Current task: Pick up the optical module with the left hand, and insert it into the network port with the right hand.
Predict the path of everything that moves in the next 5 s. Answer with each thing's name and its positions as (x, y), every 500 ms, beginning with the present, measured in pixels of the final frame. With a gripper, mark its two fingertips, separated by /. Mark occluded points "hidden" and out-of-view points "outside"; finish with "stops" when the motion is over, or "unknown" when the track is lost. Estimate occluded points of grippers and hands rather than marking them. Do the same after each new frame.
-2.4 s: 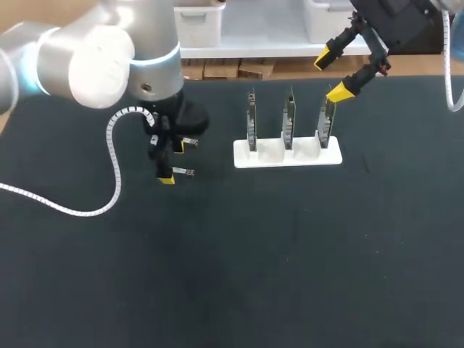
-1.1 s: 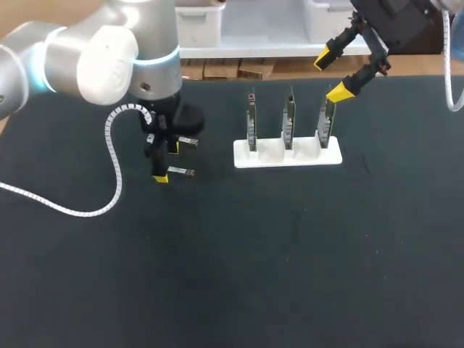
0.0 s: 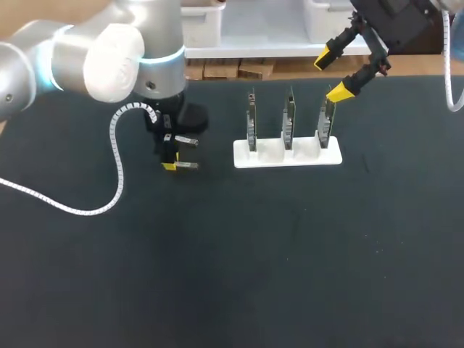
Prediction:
silver optical module: (186, 165) (189, 126) (196, 96) (198, 86) (203, 76) (226, 60) (270, 67) (284, 69) (292, 67) (292, 67) (296, 64)
robot's left gripper: (173, 164)/(172, 167) (176, 131)/(175, 134) (190, 101)/(189, 105) (192, 93)/(191, 98) (192, 93)/(191, 98) (224, 69)/(223, 75) (267, 78)/(267, 84) (280, 77)/(280, 82) (286, 78)/(286, 83) stops

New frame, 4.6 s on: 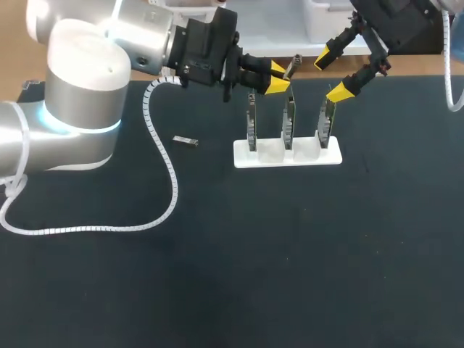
silver optical module: (292, 67) (297, 63) (305, 69) (310, 74) (311, 74) (309, 72) stops
robot's left gripper: (287, 78)/(287, 83) (289, 75)/(290, 80) (299, 84)/(299, 89) (308, 87)/(309, 92) (305, 89)/(306, 93) (307, 85)/(308, 90) (305, 81)/(306, 86) stops
robot's right gripper: (330, 97)/(319, 67) (330, 97)/(319, 67) (330, 97)/(319, 67) (330, 97)/(319, 67) (330, 97)/(319, 67) (330, 97)/(319, 67) (330, 97)/(319, 67) (329, 94)/(318, 64) (319, 78)/(308, 42) (306, 79)/(296, 43) (312, 76)/(304, 40)

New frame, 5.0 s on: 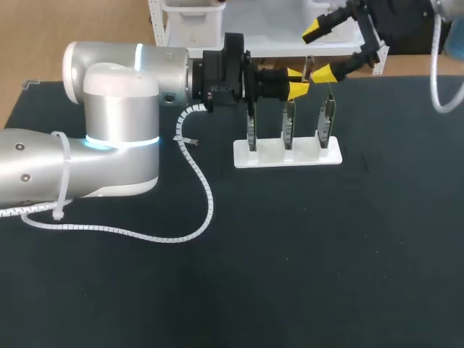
robot's right gripper: (312, 76)/(304, 40) (309, 79)/(300, 43) (305, 77)/(295, 42) (303, 77)/(293, 43) (303, 76)/(291, 43) (303, 73)/(291, 41) (306, 71)/(292, 38) (306, 74)/(297, 42) (303, 77)/(293, 44) (300, 73)/(292, 48) (297, 66)/(295, 60)

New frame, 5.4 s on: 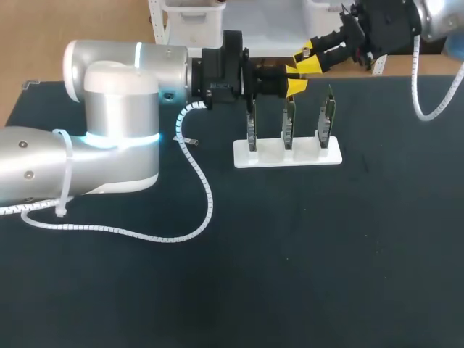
silver optical module: (304, 62) (304, 61) (304, 60) (304, 60) (304, 60) (302, 66) (298, 78) (299, 87) stops
robot's left gripper: (304, 78)/(305, 83) (304, 73)/(307, 95) (290, 59)/(294, 93) (273, 53)/(277, 86) (260, 52)/(263, 86) (259, 46)/(261, 80) stops
robot's right gripper: (298, 66)/(296, 60) (297, 63)/(296, 58) (297, 63)/(295, 58) (297, 63)/(295, 58) (297, 63)/(295, 58) (298, 66)/(296, 61) (290, 86)/(288, 81) (293, 91)/(291, 86) stops

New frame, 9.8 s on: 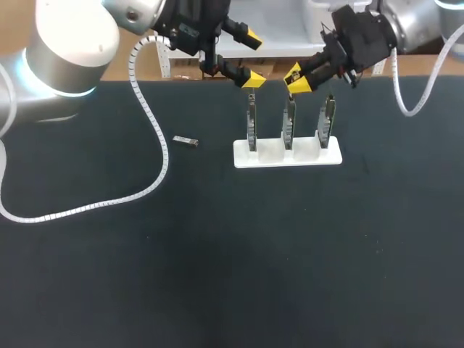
robot's right gripper: (288, 87)/(286, 82) (288, 91)/(285, 86) (289, 90)/(286, 85) (287, 90)/(284, 85) (287, 91)/(285, 86) (287, 92)/(285, 87) (287, 95)/(285, 90) (291, 100)/(282, 78) (297, 89)/(285, 57) (297, 77)/(285, 45) (289, 64)/(286, 57)

